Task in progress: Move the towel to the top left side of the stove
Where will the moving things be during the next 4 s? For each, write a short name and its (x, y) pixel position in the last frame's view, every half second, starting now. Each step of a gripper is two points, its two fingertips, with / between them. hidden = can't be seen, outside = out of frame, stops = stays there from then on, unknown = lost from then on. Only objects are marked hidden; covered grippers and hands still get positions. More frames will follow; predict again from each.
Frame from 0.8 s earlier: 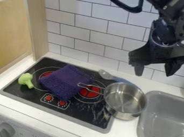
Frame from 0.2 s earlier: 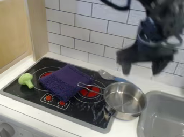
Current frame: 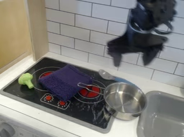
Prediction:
purple towel: (66, 82) (66, 82) (66, 82) (66, 82) (66, 82) (63, 77) (54, 68) (50, 66) (49, 65)
black robot gripper: (117, 67)/(145, 65) (78, 64)/(104, 61) (53, 67)/(77, 62) (53, 80)/(76, 74) (55, 88)/(77, 83) (53, 83)/(74, 78) (43, 74)/(64, 68) (37, 68)/(57, 62) (35, 64)/(55, 58)

